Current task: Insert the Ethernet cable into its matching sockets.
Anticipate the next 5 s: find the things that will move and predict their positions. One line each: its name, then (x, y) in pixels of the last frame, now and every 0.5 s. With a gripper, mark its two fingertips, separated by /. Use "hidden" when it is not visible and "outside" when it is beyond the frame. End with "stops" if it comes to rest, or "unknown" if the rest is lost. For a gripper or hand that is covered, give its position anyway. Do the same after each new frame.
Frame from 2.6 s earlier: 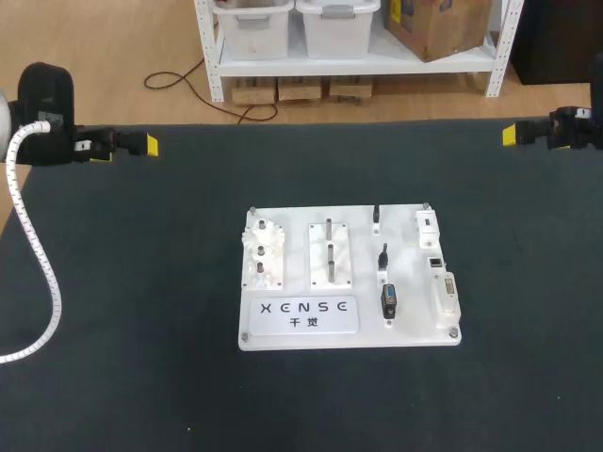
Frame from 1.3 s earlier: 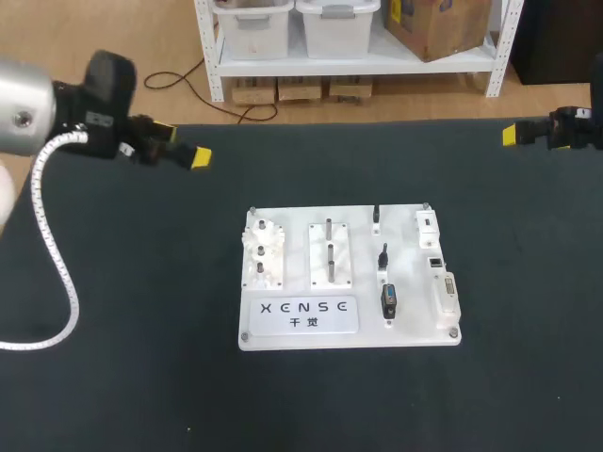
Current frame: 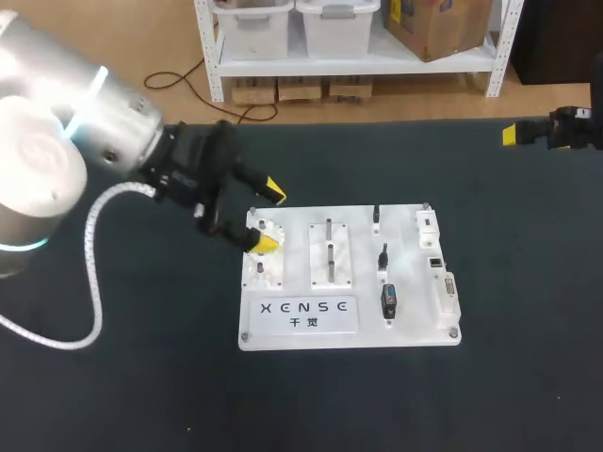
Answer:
robot's left gripper: (281, 201)/(275, 247) (284, 220)/(286, 265) (290, 226)/(294, 271) stops
robot's right gripper: (506, 140)/(548, 143) (506, 140)/(548, 143) (507, 140)/(548, 143) (505, 142)/(546, 145) (464, 136)/(510, 138) (437, 157)/(488, 159) (414, 181)/(470, 184) (392, 192)/(451, 198) (373, 219)/(431, 225) (365, 250)/(422, 252) (362, 264)/(419, 259)

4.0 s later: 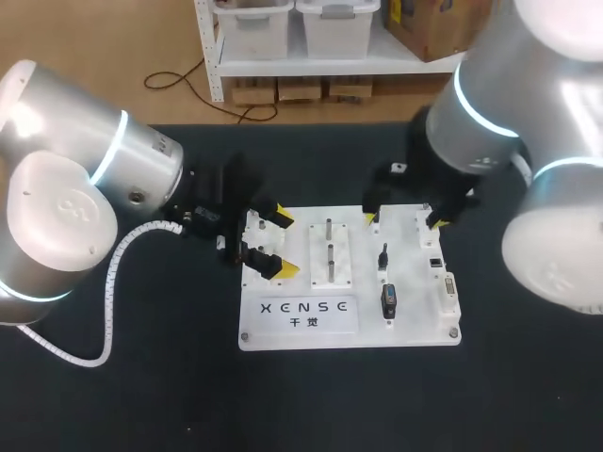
black Ethernet cable plug: (383, 258) (383, 258) (383, 258) (383, 258) (390, 252) (409, 234) (436, 238) (444, 249) stops
robot's right gripper: (373, 219)/(431, 225) (365, 250)/(422, 252) (362, 264)/(419, 259) (375, 263)/(401, 260) (383, 259)/(391, 258) (403, 233)/(412, 232) (431, 240)/(440, 240) (438, 250)/(447, 250) stops

